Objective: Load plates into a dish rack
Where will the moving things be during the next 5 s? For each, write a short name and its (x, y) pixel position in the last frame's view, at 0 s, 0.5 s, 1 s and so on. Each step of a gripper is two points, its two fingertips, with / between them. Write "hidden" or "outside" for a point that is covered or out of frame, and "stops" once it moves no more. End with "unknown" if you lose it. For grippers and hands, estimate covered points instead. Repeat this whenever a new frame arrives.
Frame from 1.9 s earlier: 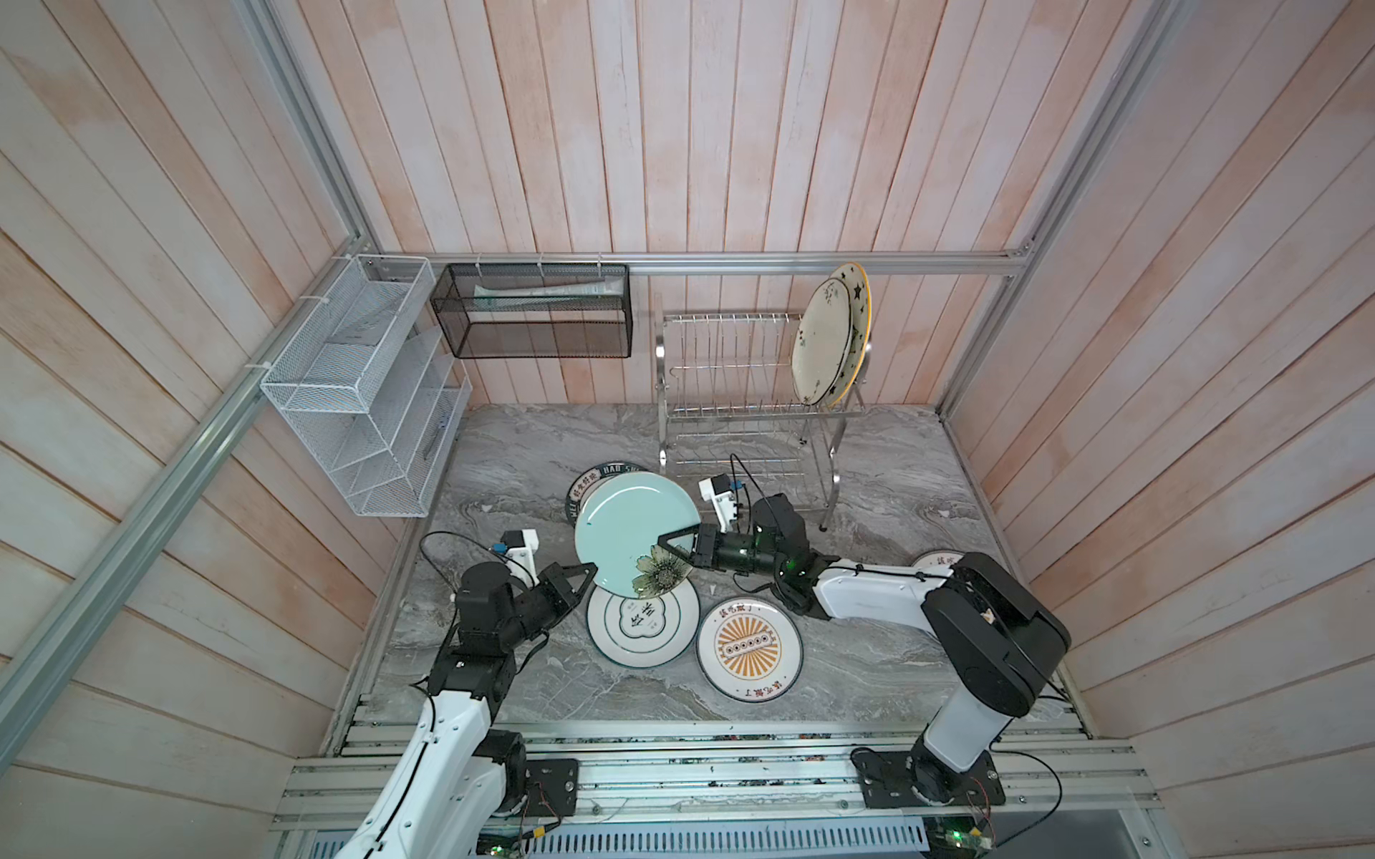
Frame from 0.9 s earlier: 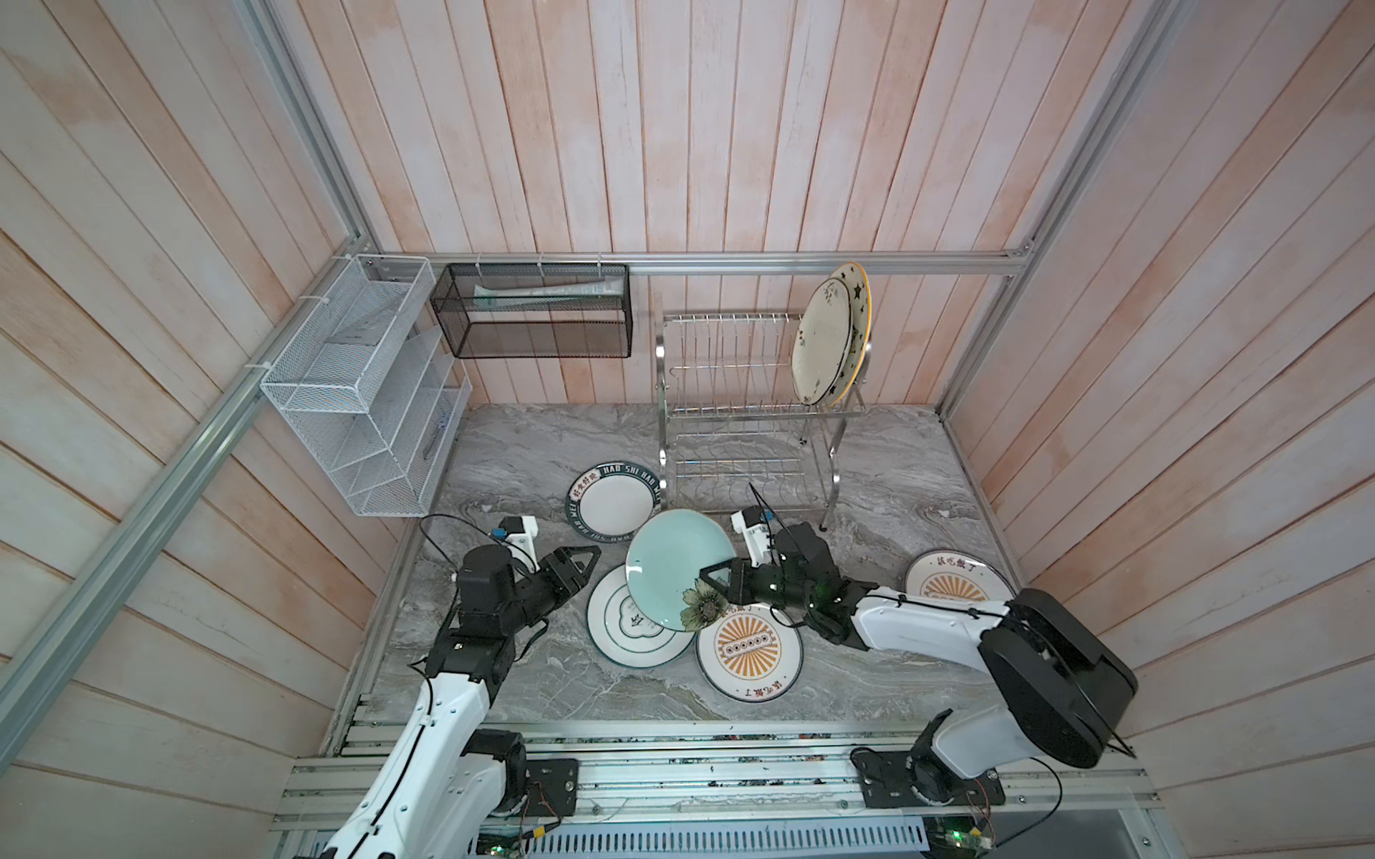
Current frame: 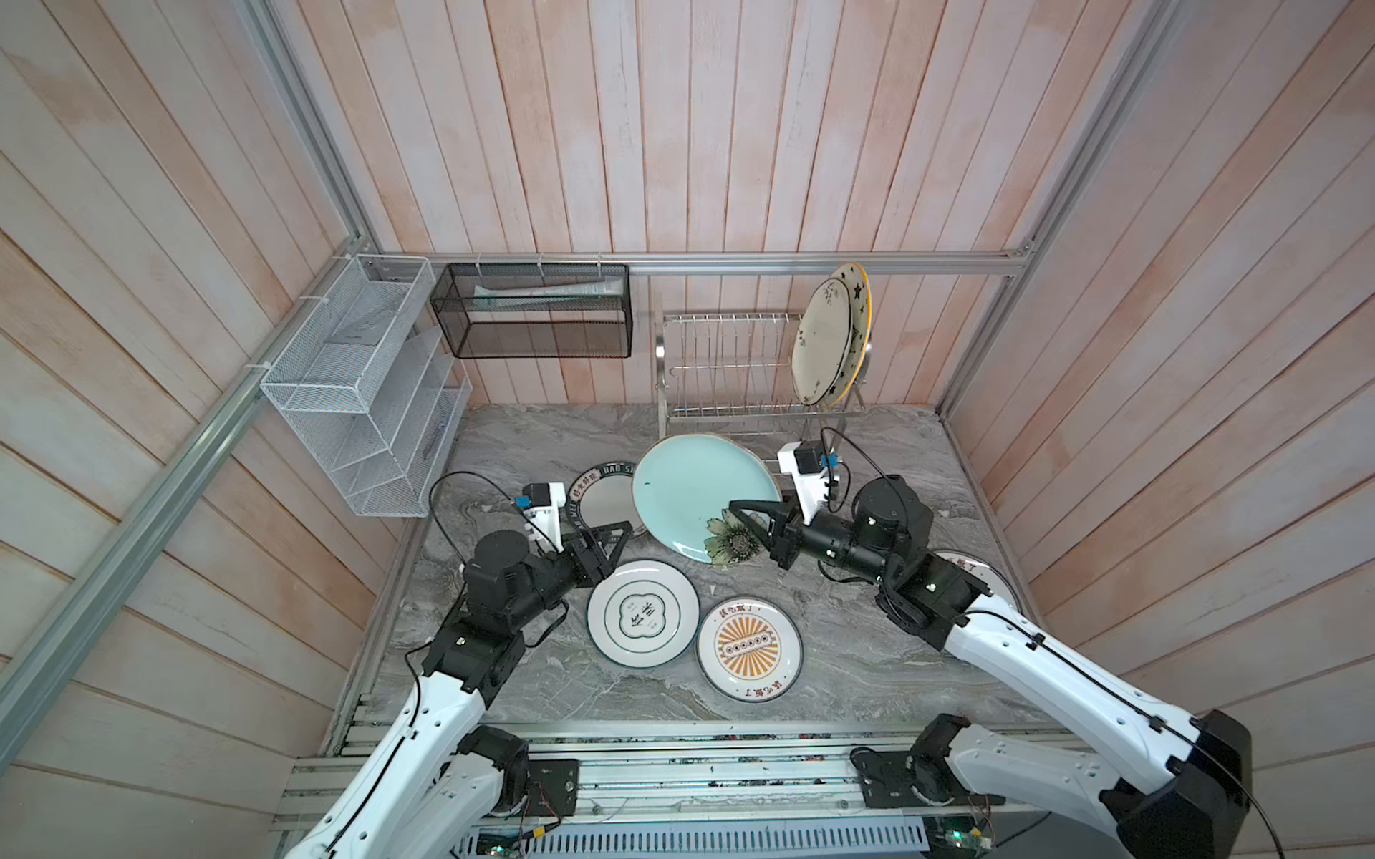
mint green flower plate: (707, 498) (744, 408) (777, 330) (791, 313) (794, 319) (794, 326) (793, 332) (792, 335) (794, 338) (802, 339) (807, 341)
robot's left gripper: (611, 530)/(629, 526) (647, 532)/(671, 539) (656, 527)/(683, 537) (639, 530)/(665, 540) stops
robot's right gripper: (732, 502)/(737, 498) (771, 416)/(779, 412) (797, 340)/(806, 339) (801, 323)/(810, 323) (804, 330)/(813, 331) (804, 339)/(813, 340) (803, 343)/(812, 344) (802, 345)/(811, 345) (800, 349)/(809, 349) (795, 335)/(814, 336) (797, 314)/(826, 316)

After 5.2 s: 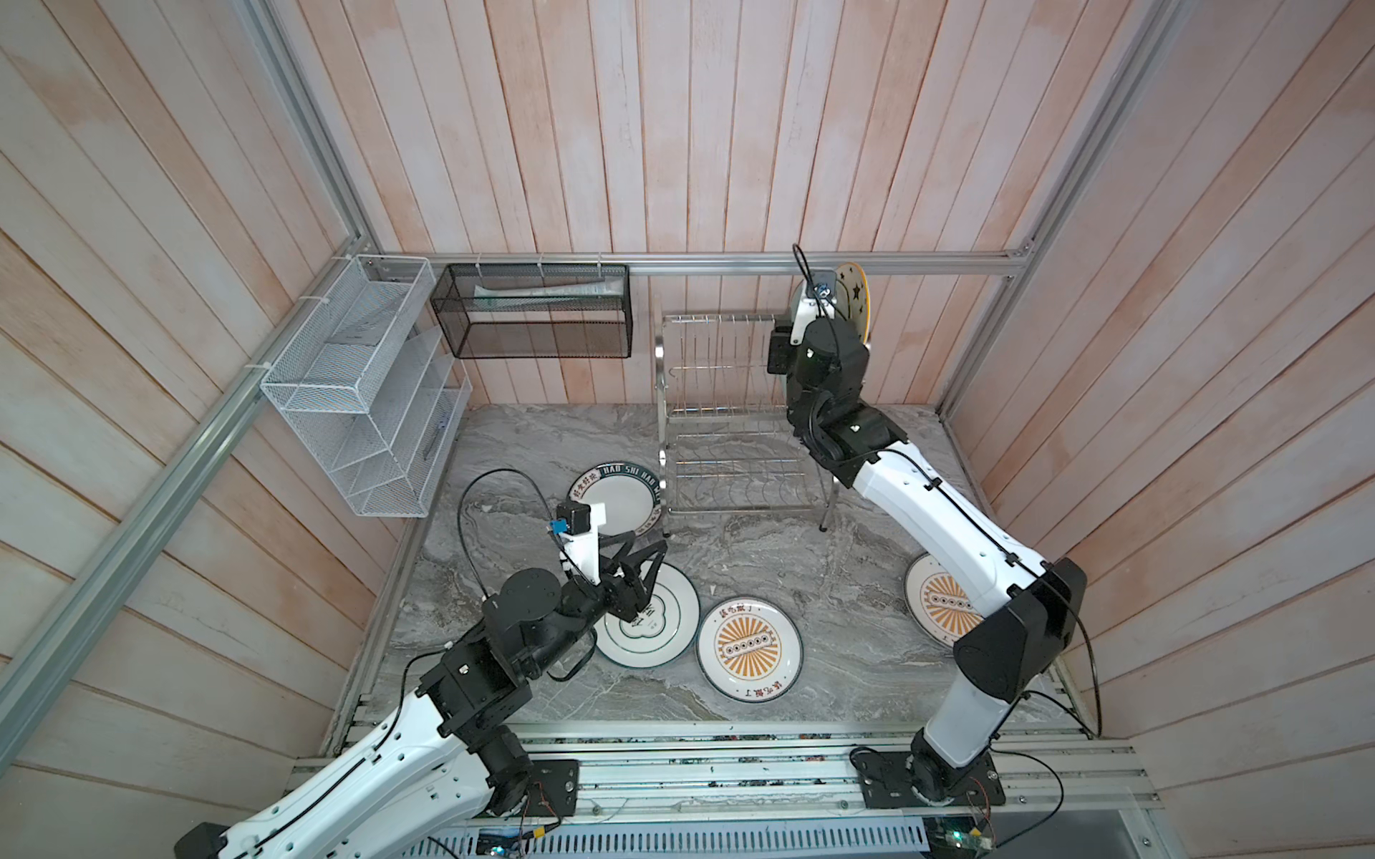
robot's left gripper: (636, 535)/(664, 545) (634, 534)/(664, 542) (627, 525)/(660, 531) (614, 506)/(647, 507) (609, 504)/(641, 504) (618, 522)/(649, 518) (596, 587)/(625, 576) (593, 623)/(620, 609) (592, 645)/(618, 630) stops
robot's right gripper: (787, 309)/(820, 310) (788, 276)/(833, 273) (817, 317)/(866, 309) (797, 412)/(836, 400) (768, 472)/(797, 458) (761, 491)/(788, 477) (744, 508)/(767, 497) (725, 552)/(741, 546) (711, 565)/(725, 559) (686, 580)/(698, 576) (684, 584)/(696, 581)

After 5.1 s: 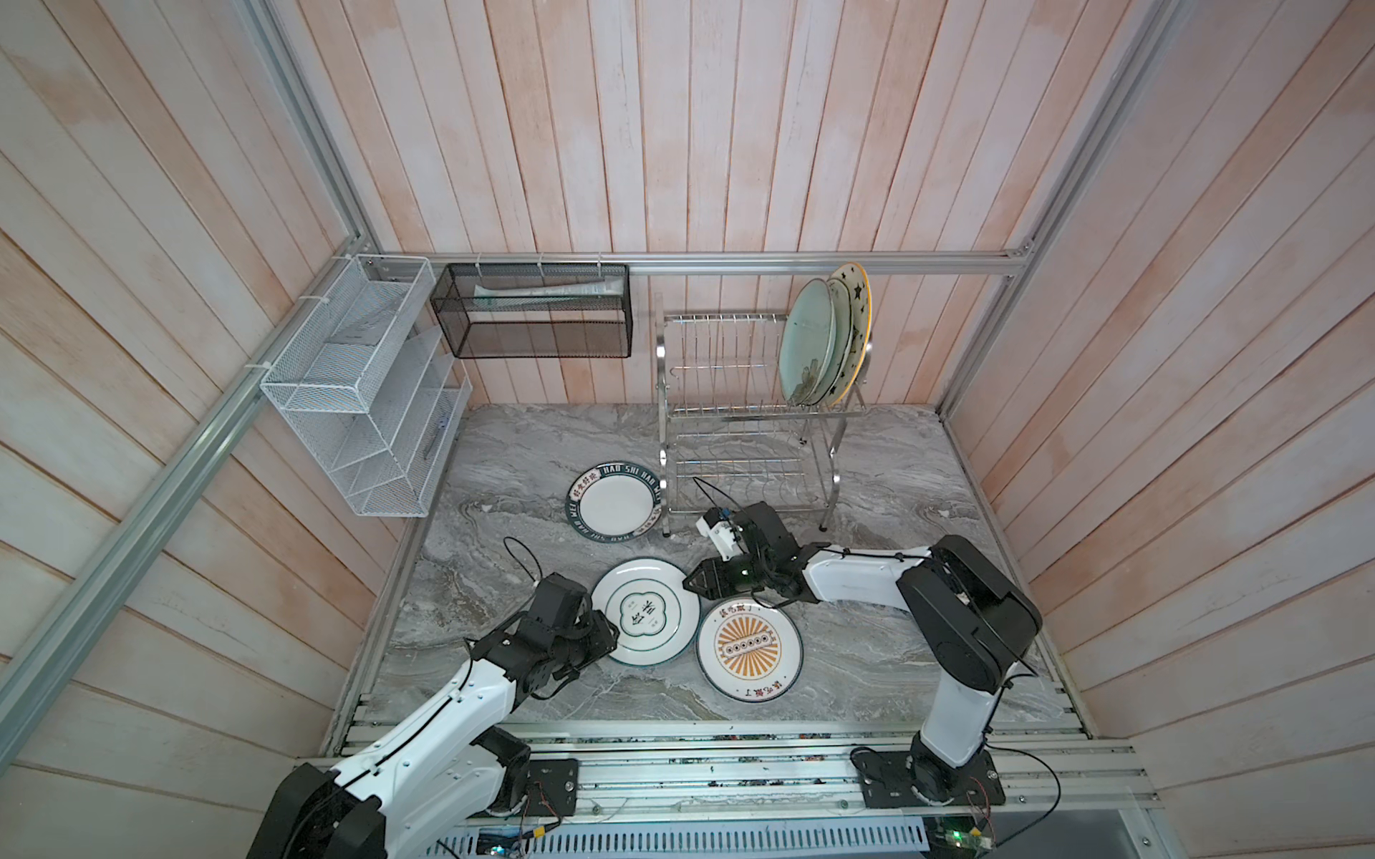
white plate with thin dark rings: (645, 610) (636, 612) (627, 614) (625, 614) (623, 612) (624, 612) (625, 612) (630, 610) (647, 593) (679, 566) (711, 534)
robot's left gripper: (595, 646)/(617, 632) (592, 649)/(613, 634) (583, 654)/(606, 640) (583, 656)/(605, 642) (583, 656)/(605, 642) (583, 656)/(605, 642) (583, 656)/(605, 642) (583, 648)/(606, 633) (586, 613)/(610, 598) (602, 565)/(628, 556) (633, 551)/(657, 549)
robot's right gripper: (684, 585)/(696, 583) (673, 592)/(685, 589) (659, 596)/(670, 594) (654, 597)/(663, 596) (654, 596)/(659, 596) (654, 595)/(656, 595) (655, 595)/(656, 595) (661, 593)/(662, 593) (681, 578)/(683, 578) (732, 557)/(734, 557) (756, 530)/(757, 530)

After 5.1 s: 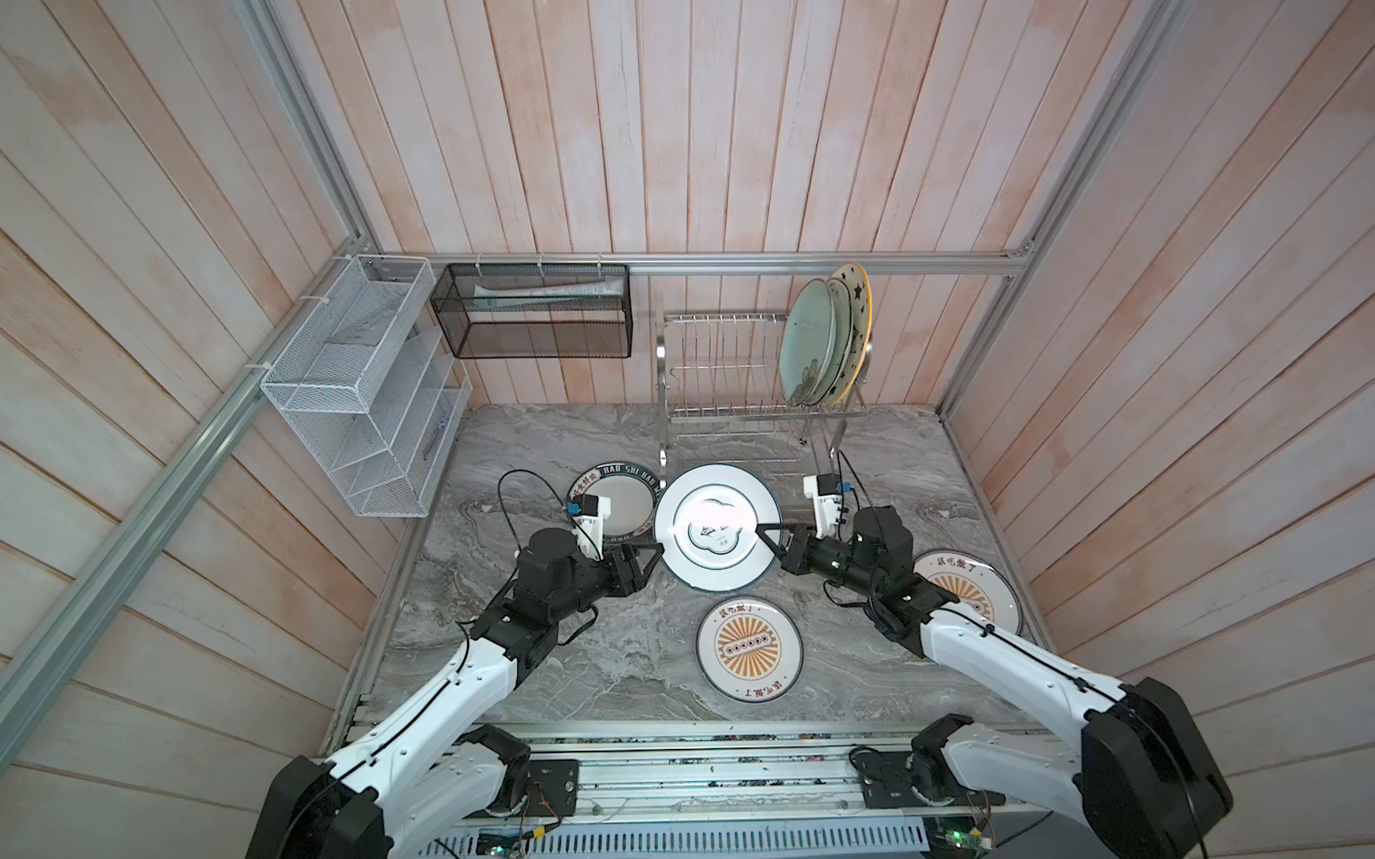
white plate with thin dark rings: (718, 528) (718, 520) (711, 518) (704, 523) (702, 524) (701, 524) (700, 525) (699, 523) (718, 508) (745, 476) (764, 400)
robot's left gripper: (640, 550)/(662, 548) (654, 539)/(673, 540) (654, 531)/(666, 530) stops
robot's right gripper: (758, 527)/(759, 527) (760, 521)/(761, 520) (754, 520)/(754, 519) (742, 525)/(743, 524) (741, 525)/(742, 525) (741, 526)/(741, 526) (733, 528)/(735, 527) (728, 525)/(729, 525) (732, 524)/(733, 524) (780, 497)/(782, 496) (821, 410)/(824, 409)

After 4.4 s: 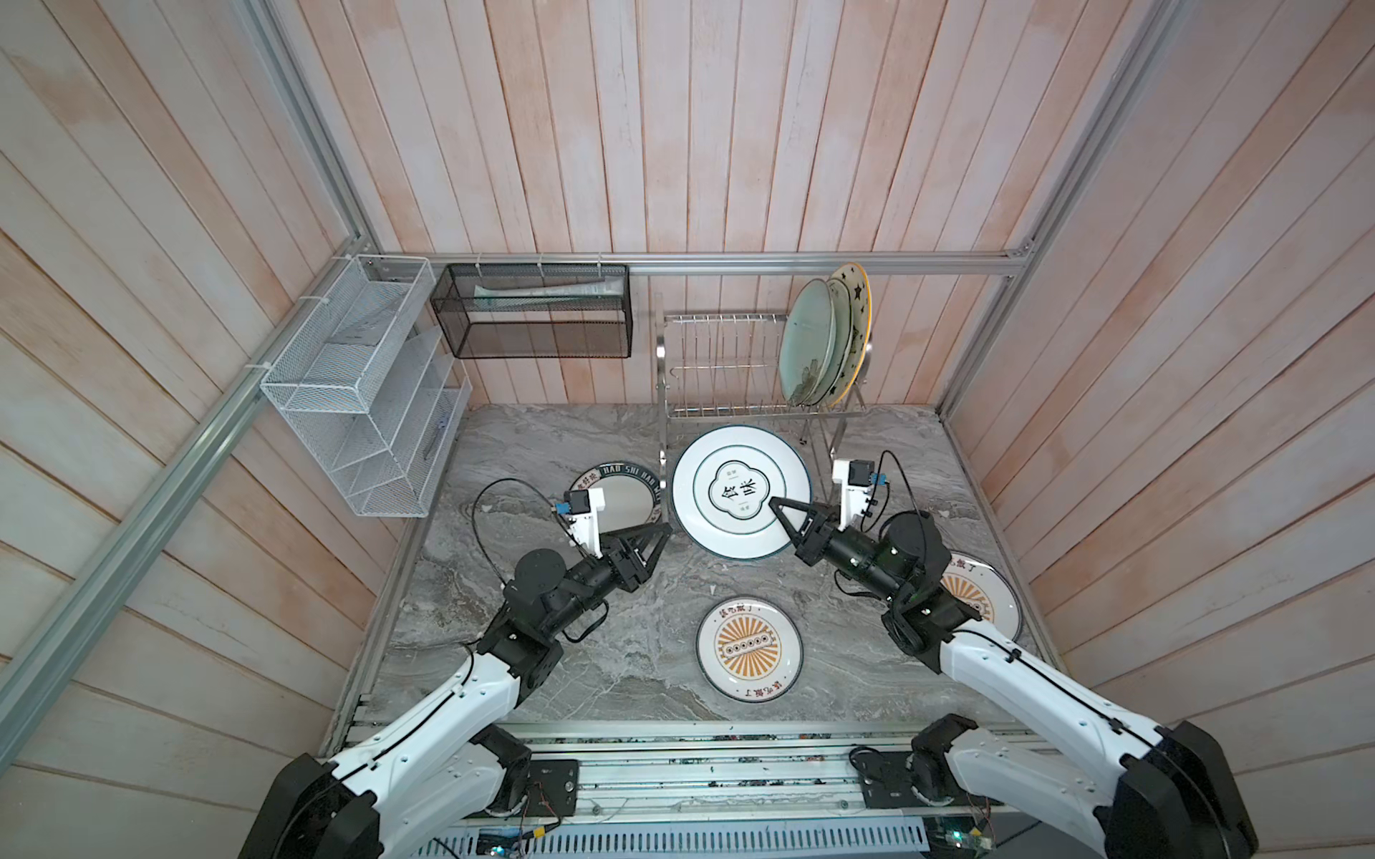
white plate with thin dark rings: (741, 492) (760, 416) (779, 340) (788, 301) (773, 312) (764, 321) (764, 326) (767, 324) (771, 321) (771, 327) (773, 333)
robot's right gripper: (772, 500)/(774, 499) (814, 435)/(816, 434) (812, 351)/(815, 351) (808, 319)/(812, 319) (790, 322)/(794, 323) (777, 330)/(781, 330) (777, 331)/(781, 331) (782, 331)/(786, 331) (788, 331)/(791, 332) (785, 340)/(789, 341) (786, 346)/(790, 346)

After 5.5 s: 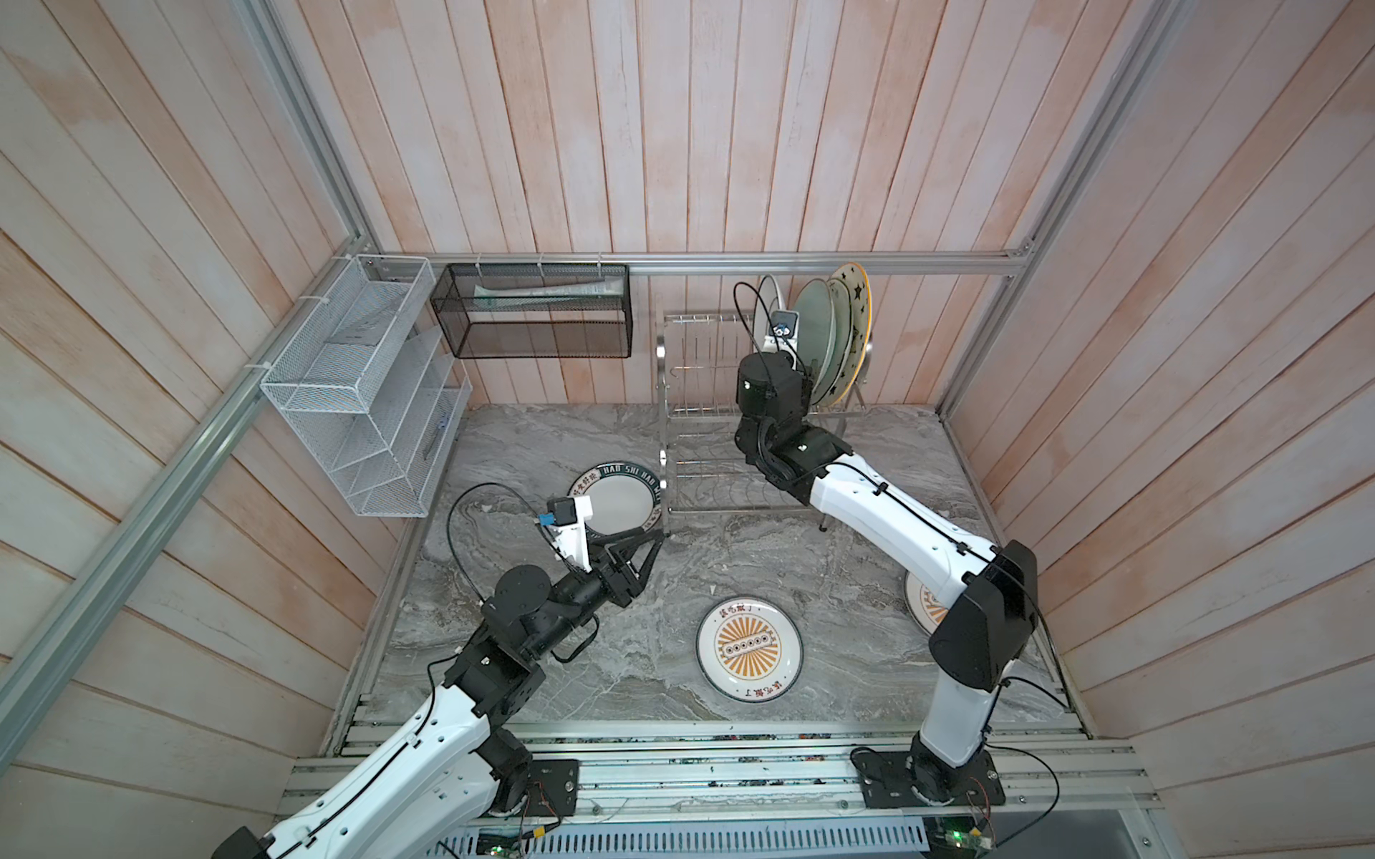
robot's left gripper: (644, 530)/(661, 534) (643, 530)/(661, 534) (643, 530)/(661, 534) (644, 530)/(663, 534) (644, 530)/(664, 533) (641, 519)/(663, 518) (598, 519)/(618, 505) (568, 559)/(584, 538) (568, 555)/(584, 536) (574, 547)/(590, 529) (581, 537)/(593, 523)
robot's right gripper: (782, 352)/(786, 353) (772, 350)/(792, 354) (766, 325)/(799, 330) (754, 305)/(794, 308) (792, 301)/(838, 304) (838, 399)/(882, 393) (785, 477)/(816, 468) (765, 496)/(792, 489) (767, 500)/(794, 492) (775, 502)/(802, 495) (778, 508)/(805, 500)

